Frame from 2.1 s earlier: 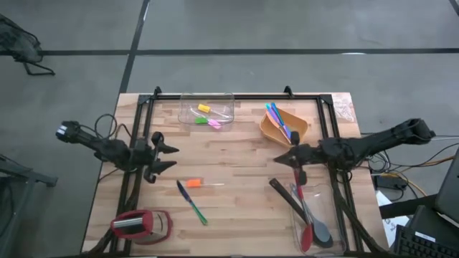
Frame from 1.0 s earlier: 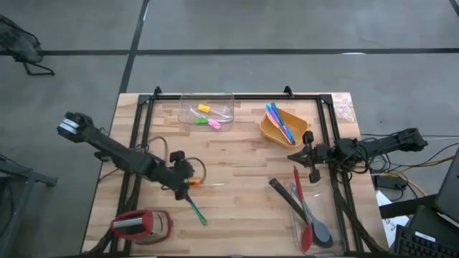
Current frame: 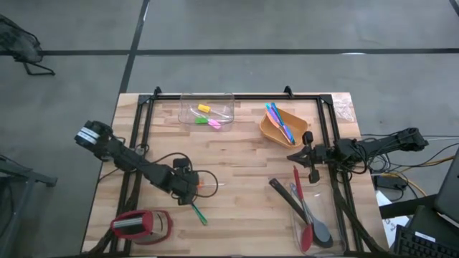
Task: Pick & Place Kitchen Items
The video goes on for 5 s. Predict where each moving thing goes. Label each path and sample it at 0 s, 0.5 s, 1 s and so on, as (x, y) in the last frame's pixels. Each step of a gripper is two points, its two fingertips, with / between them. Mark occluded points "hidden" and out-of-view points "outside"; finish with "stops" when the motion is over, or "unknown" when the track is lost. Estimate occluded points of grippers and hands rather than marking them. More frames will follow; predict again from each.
orange silicone brush with clear handle: (203, 183) (202, 183) (202, 183) (202, 176) (202, 161) (205, 127) (209, 114) (211, 116) stops
robot's left gripper: (193, 177)/(194, 188) (195, 181)/(195, 187) (197, 181)/(197, 184) (198, 168)/(198, 170) (200, 150)/(200, 152) (196, 113)/(197, 114) (194, 109)/(195, 110) (195, 110)/(196, 111) (193, 109)/(197, 117) (194, 148)/(195, 156) (199, 194)/(197, 203)

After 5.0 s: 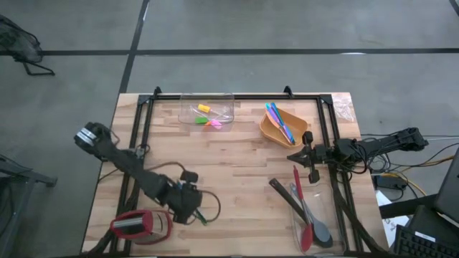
iridescent table knife: (191, 202) (191, 202) (191, 202) (191, 202) (190, 203) (189, 205) (190, 209) (191, 214) (192, 215) (193, 218) (192, 229)
robot's left gripper: (199, 194)/(197, 203) (201, 198)/(200, 204) (196, 205)/(195, 206) (195, 203)/(193, 210) (196, 202)/(194, 210) (199, 208)/(197, 212) (200, 214)/(199, 216) (200, 219)/(200, 220) (201, 217)/(200, 219) (203, 218)/(203, 219) (203, 236)/(203, 236)

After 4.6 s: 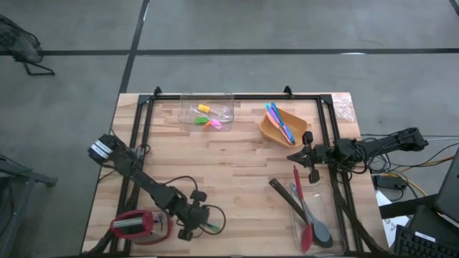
iridescent table knife: (193, 219) (192, 232) (192, 239) (193, 240) (193, 239) (193, 239) (193, 239) hidden hidden (193, 235) (193, 235)
robot's left gripper: (204, 223)/(204, 224) (200, 239)/(200, 239) (199, 251)/(199, 251) (211, 240)/(210, 243) (212, 246)/(211, 248) (211, 247)/(211, 247) (215, 254)/(214, 254) outside outside (206, 252)/outside (208, 254)/outside

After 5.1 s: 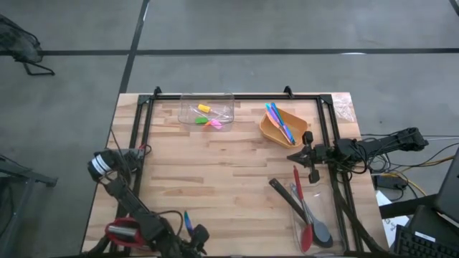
iridescent table knife: (193, 235) (193, 235) (193, 235) (188, 242) (190, 243) (198, 223) (208, 180) (213, 150) (215, 137) stops
robot's left gripper: (207, 256)/outside outside outside outside (204, 252)/(204, 253) (219, 224)/(218, 224) (227, 179)/(227, 180) (234, 150)/(234, 151) (232, 141)/(232, 142) (233, 144)/(233, 145) (233, 145)/(233, 146)
robot's right gripper: (287, 158)/(287, 158) (287, 158)/(287, 158) (287, 158)/(287, 158) (287, 158)/(287, 158) (287, 158)/(287, 158) (287, 158)/(287, 158) (287, 158)/(287, 158) (287, 158)/(287, 158) (287, 157)/(287, 157) (288, 142)/(288, 142) (262, 147)/(263, 142)

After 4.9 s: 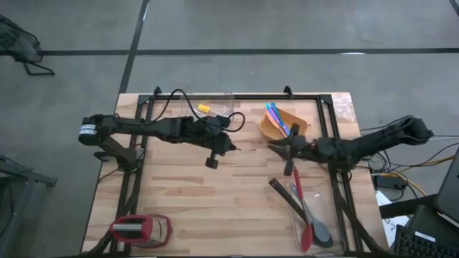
iridescent table knife: (215, 138) (215, 138) (215, 138) (215, 138) (215, 138) (216, 137) (217, 135) (233, 127) (259, 118) (270, 122) (277, 125)
robot's left gripper: (233, 145)/(233, 146) (232, 146)/(232, 147) (233, 145)/(232, 146) (233, 145)/(233, 146) (233, 145)/(233, 146) (233, 144)/(233, 145) (234, 141)/(233, 144) (233, 134)/(233, 142) stops
robot's right gripper: (269, 145)/(269, 142) (243, 152)/(245, 142) (237, 152)/(239, 143) (236, 149)/(238, 142) (236, 149)/(237, 143) (236, 146)/(237, 146) (237, 145)/(237, 145) (245, 135)/(245, 135) (277, 121)/(278, 121) (286, 124)/(286, 124) (286, 133)/(286, 133)

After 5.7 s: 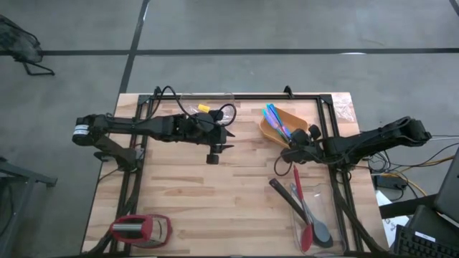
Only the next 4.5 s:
robot's left gripper: (231, 134)/(231, 143) (234, 143)/(233, 146) (224, 146)/(224, 146) (203, 144)/(203, 144) (194, 139)/(194, 139) (187, 143)/(187, 143) (181, 143)/(181, 143) stops
robot's right gripper: (287, 137)/(289, 136) (280, 134)/(282, 132) (269, 146)/(269, 146) (282, 144)/(282, 144) (289, 147)/(289, 147) (292, 149)/(292, 149) stops

